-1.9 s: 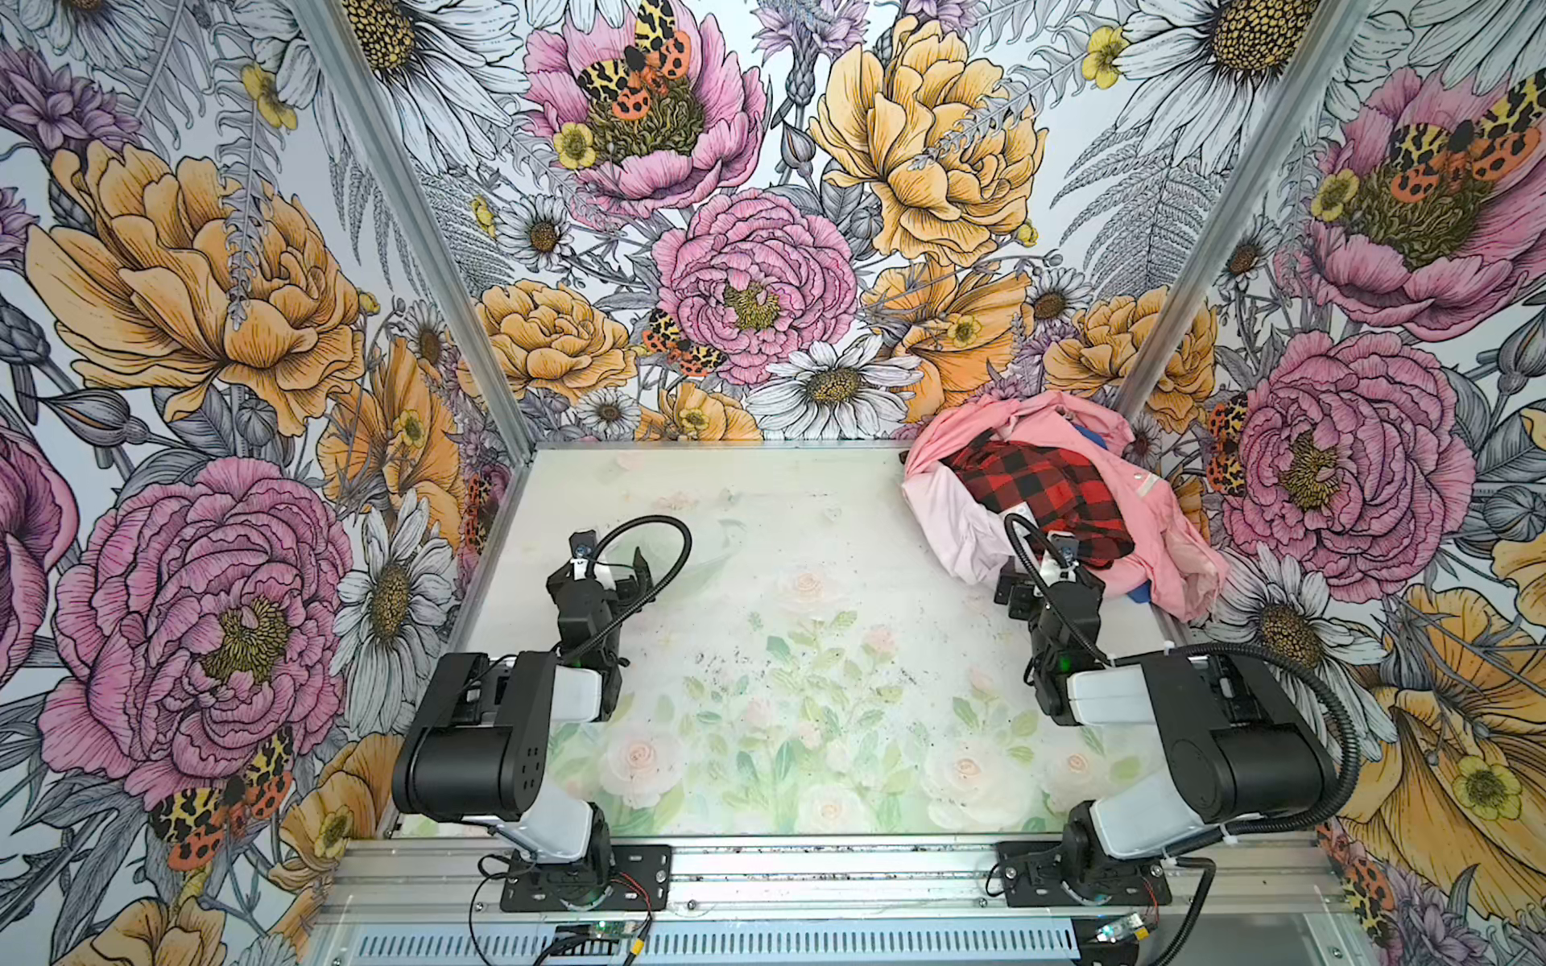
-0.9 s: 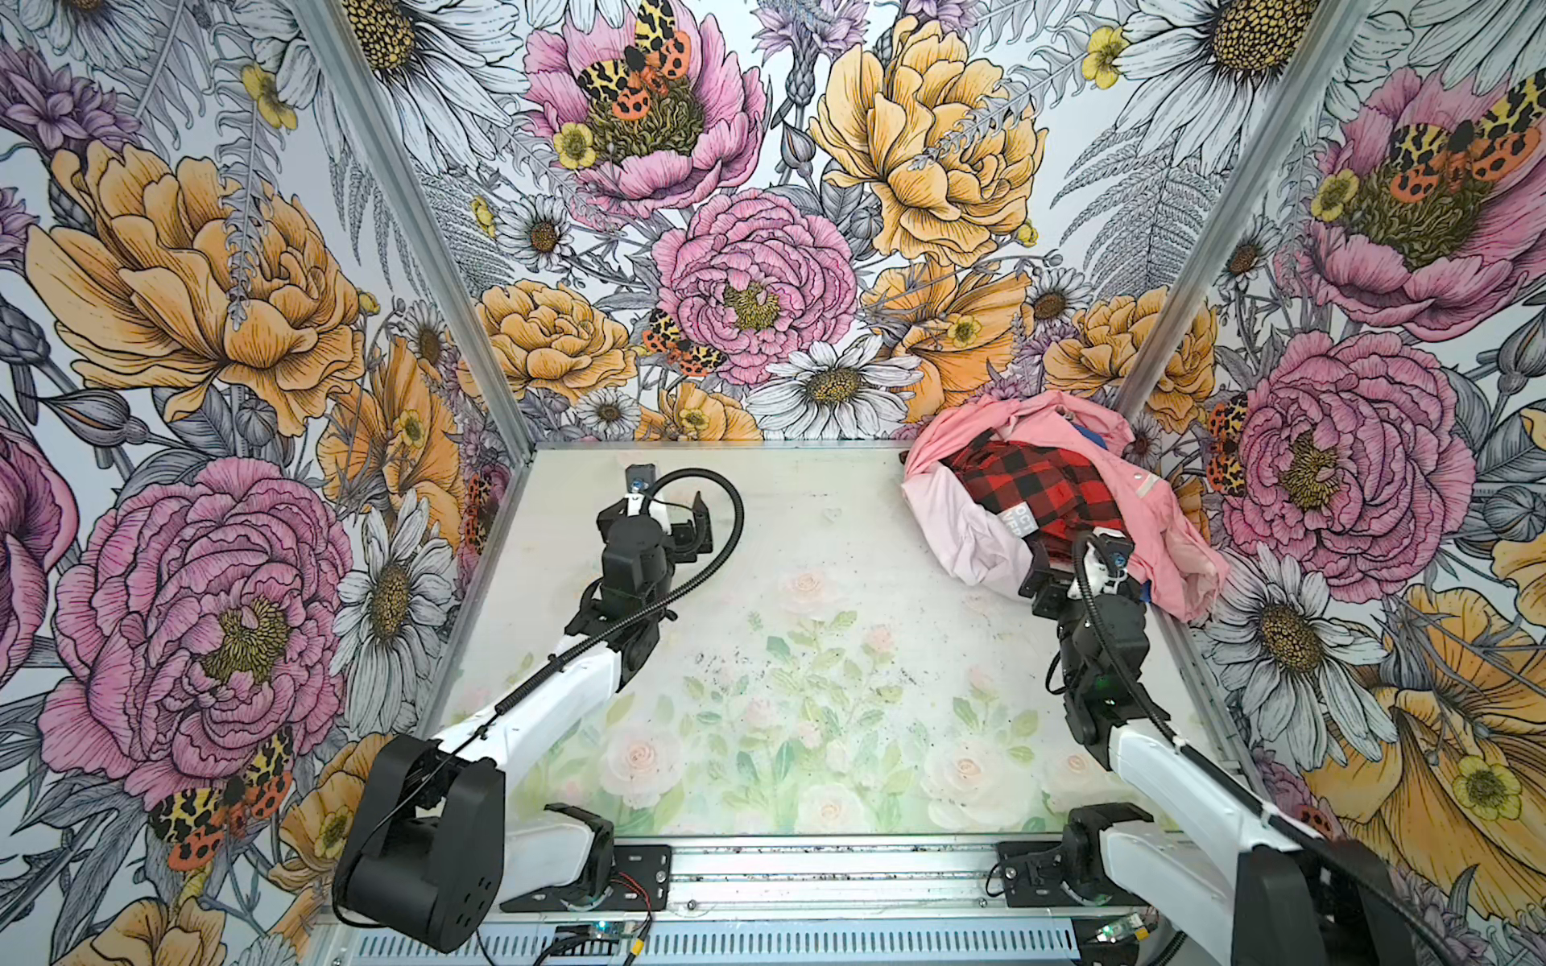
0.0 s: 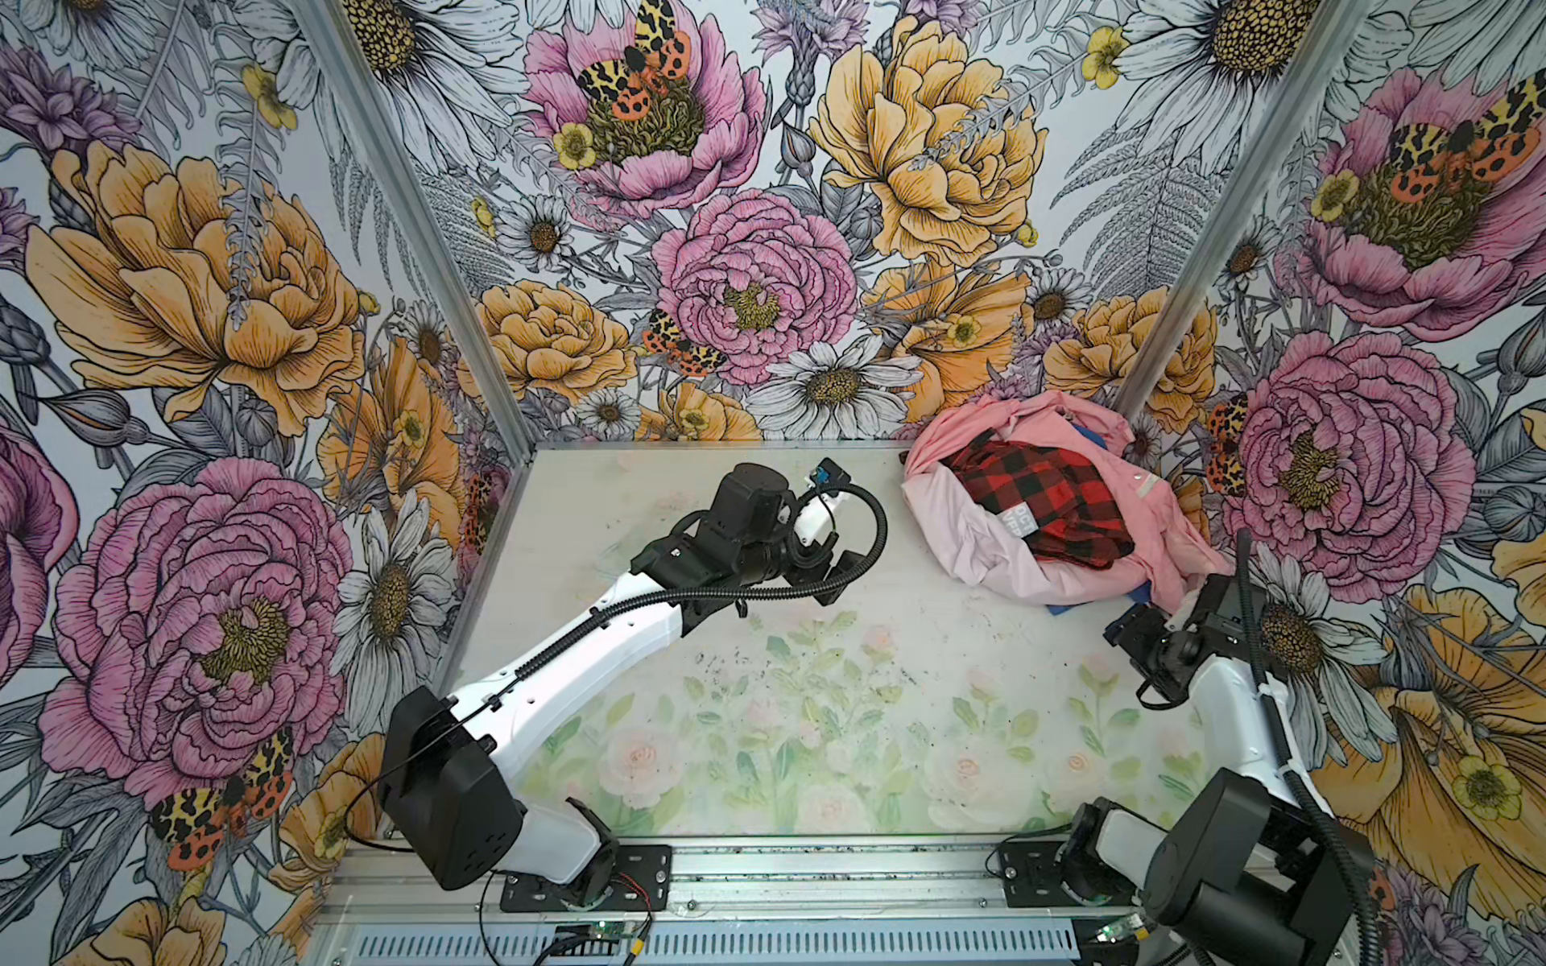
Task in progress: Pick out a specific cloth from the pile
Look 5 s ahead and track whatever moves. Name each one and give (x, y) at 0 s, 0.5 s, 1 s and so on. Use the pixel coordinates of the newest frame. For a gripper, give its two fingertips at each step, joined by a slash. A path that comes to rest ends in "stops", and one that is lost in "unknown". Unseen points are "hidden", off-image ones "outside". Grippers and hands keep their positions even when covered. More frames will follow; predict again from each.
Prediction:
blue cloth: (1087, 526) (1087, 526) (1087, 526) (1087, 526) (1087, 526) (1087, 526) (1088, 526) (1097, 543) (1134, 500) (1179, 430) (1116, 353)
pink cloth: (1058, 502) (1058, 502) (1058, 502) (1058, 502) (1058, 502) (1058, 502) (1060, 498) (1067, 495) (1051, 463) (1012, 456) (1000, 452)
red and black plaid cloth: (1041, 495) (1041, 495) (1041, 495) (1041, 495) (1041, 495) (1041, 493) (1041, 488) (1047, 473) (1001, 492) (942, 526) (934, 516)
robot's left gripper: (817, 515)/(866, 561) (803, 506)/(854, 546) (787, 496)/(841, 530) (781, 493)/(835, 526) (779, 493)/(833, 524) (776, 491)/(831, 522) (775, 491)/(829, 521) (773, 490)/(828, 519) (772, 487)/(827, 516) (766, 485)/(820, 512) (748, 478)/(803, 501)
robot's right gripper: (1109, 627)/(1145, 663) (1068, 647)/(1099, 664) (1058, 618)/(1085, 625) (1050, 619)/(1076, 625) (1052, 607)/(1078, 613) (1047, 607)/(1064, 611) (1067, 598)/(1070, 599) (1085, 572)/(1088, 573) (1157, 435)/(1160, 436) (1301, 207)/(1305, 209) (1226, 51)/(1230, 52)

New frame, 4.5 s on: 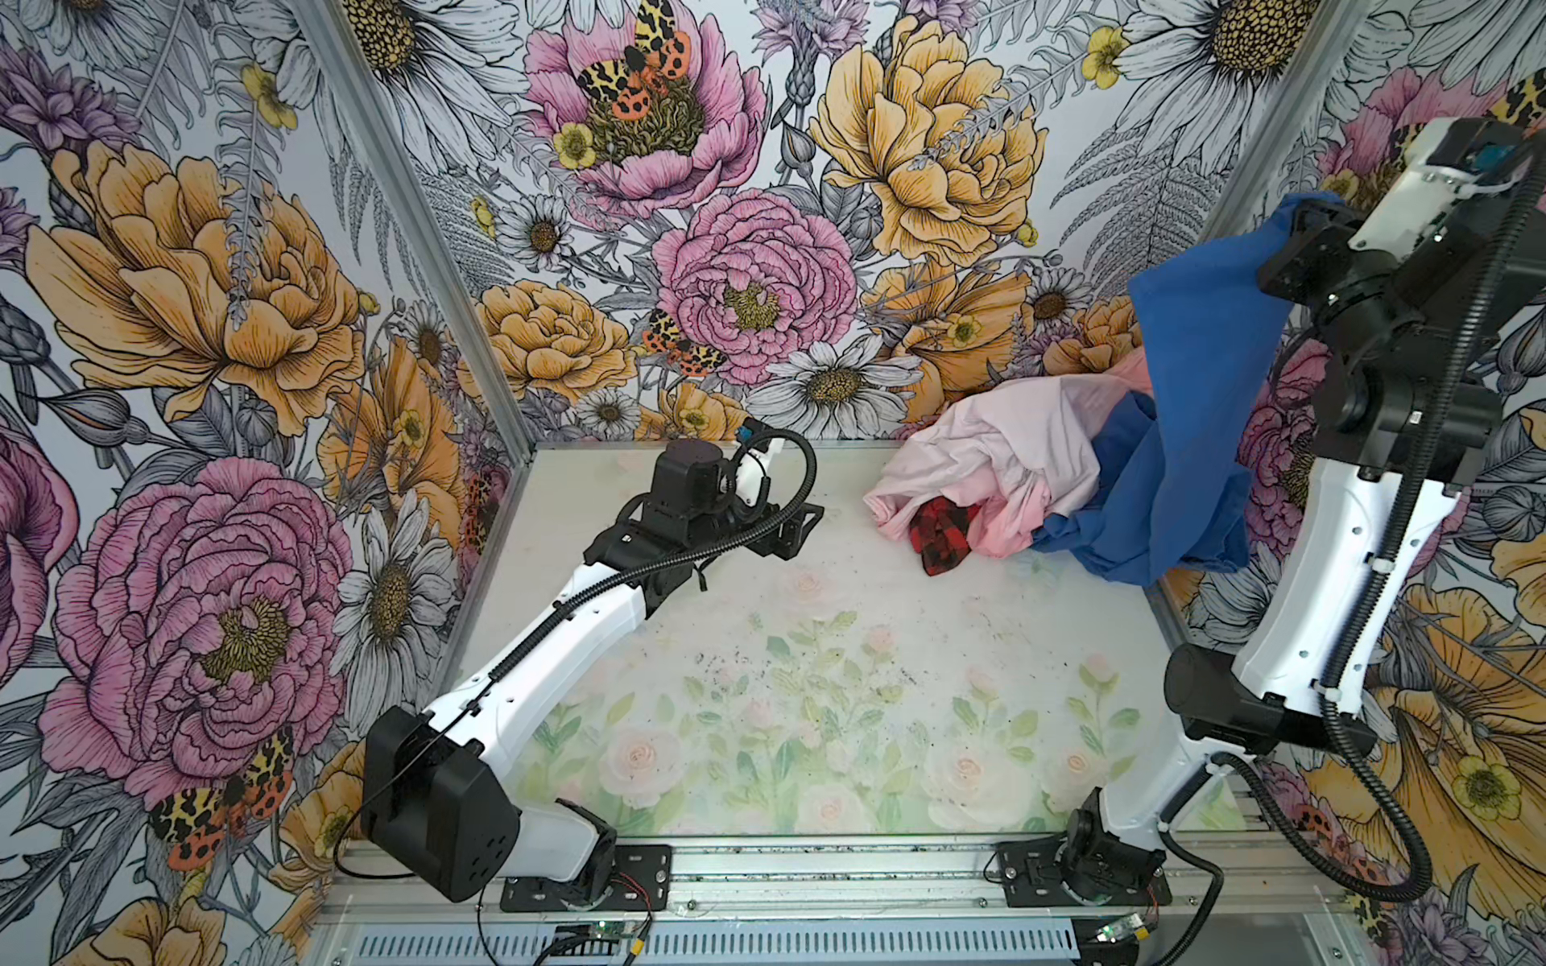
blue cloth: (1179, 430) (1116, 353) (1143, 473) (1114, 571) (1110, 584) (1114, 582) (1112, 588) (1076, 585) (1018, 574) (957, 572) (933, 589)
robot's left gripper: (766, 485)/(820, 512) (748, 478)/(803, 501) (736, 468)/(792, 491) (757, 480)/(810, 510) (823, 528)/(858, 582) (826, 530)/(860, 585) (822, 526)/(857, 582) (782, 497)/(827, 553) (725, 499)/(783, 554) (729, 500)/(783, 549) (739, 500)/(789, 555)
robot's right gripper: (1301, 207)/(1305, 209) (1226, 51)/(1230, 52) (1301, 235)/(1307, 236) (1162, 513)/(1172, 517) (1080, 532)/(1118, 548) (1059, 547)/(1086, 557) (1069, 558)/(1073, 559) (1077, 273)/(1082, 273) (1004, 280)/(1008, 281) (1072, 516)/(1076, 517) (994, 605)/(1030, 611)

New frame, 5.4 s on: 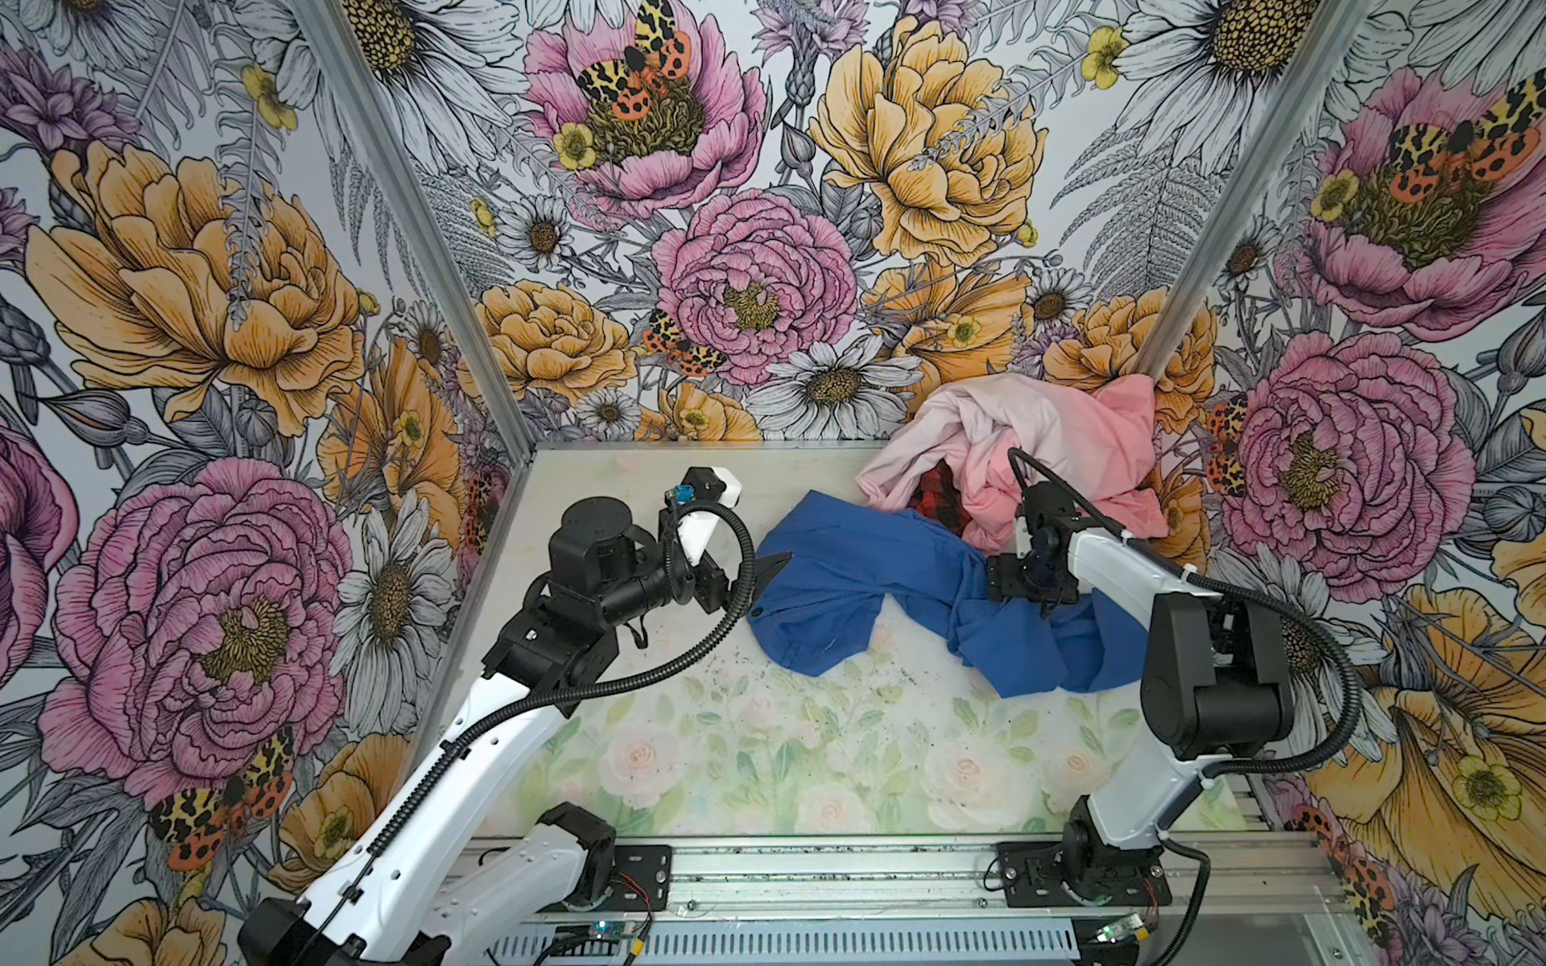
blue cloth: (937, 592) (929, 593) (911, 590) (853, 567) (796, 545) (745, 539) (722, 556) stops
robot's left gripper: (738, 500)/(788, 555) (730, 496)/(781, 548) (722, 493)/(775, 548) (688, 481)/(747, 534) (640, 472)/(714, 523) (604, 513)/(685, 553) (623, 517)/(698, 554) stops
robot's right gripper: (995, 592)/(1047, 594) (977, 606)/(1030, 605) (954, 608)/(959, 607) (814, 362)/(818, 360) (811, 335)/(814, 335) (686, 423)/(688, 423) (732, 509)/(735, 509) (729, 548)/(744, 544) (748, 545)/(780, 530) (780, 594)/(811, 579) (749, 653)/(777, 636)

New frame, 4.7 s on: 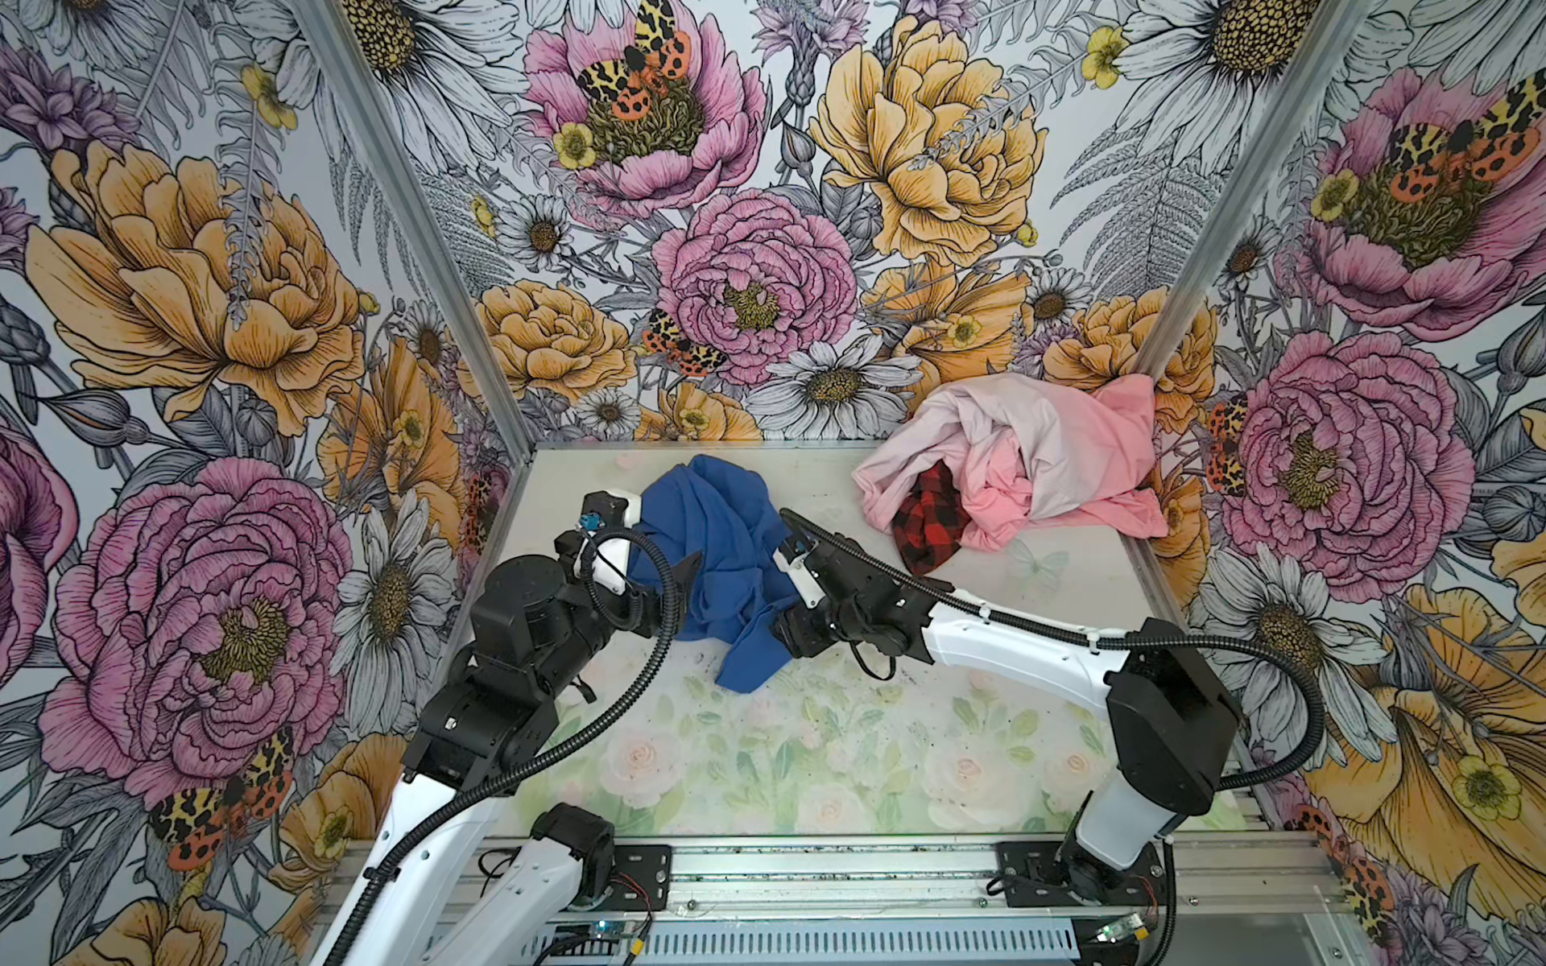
robot's left gripper: (626, 526)/(699, 554) (627, 527)/(700, 554) (625, 526)/(699, 554) (627, 526)/(700, 555) (635, 524)/(707, 554) (635, 519)/(707, 550) (631, 517)/(704, 549) (623, 516)/(698, 547) (625, 516)/(700, 546) (627, 515)/(701, 544) (598, 507)/(676, 525)
robot's right gripper: (772, 630)/(803, 612) (753, 645)/(767, 636) (725, 572)/(726, 571) (732, 540)/(745, 533) (785, 596)/(823, 568) (782, 610)/(802, 593) (746, 495)/(748, 494) (724, 529)/(726, 528) (685, 538)/(690, 537) (655, 509)/(695, 498) (731, 435)/(782, 412)

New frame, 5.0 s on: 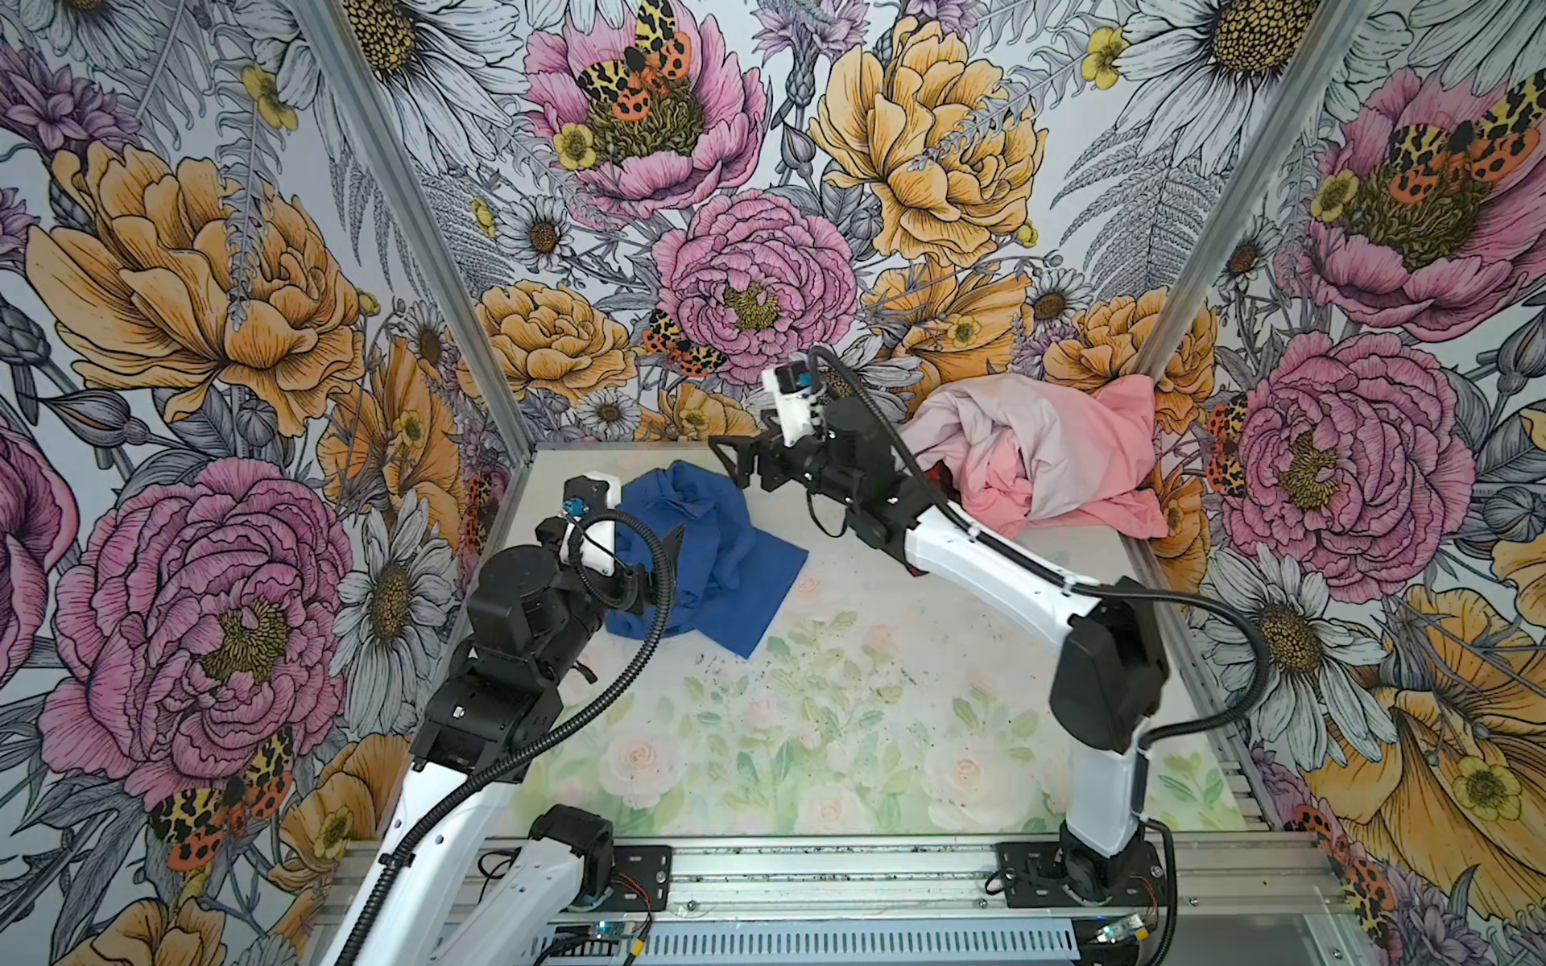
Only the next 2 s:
robot's left gripper: (603, 508)/(680, 528) (555, 560)/(628, 544) (551, 604)/(616, 584) (560, 581)/(626, 565) (580, 581)/(645, 574)
robot's right gripper: (713, 438)/(762, 415) (976, 538)/(1041, 537) (1013, 565)/(1078, 572) stops

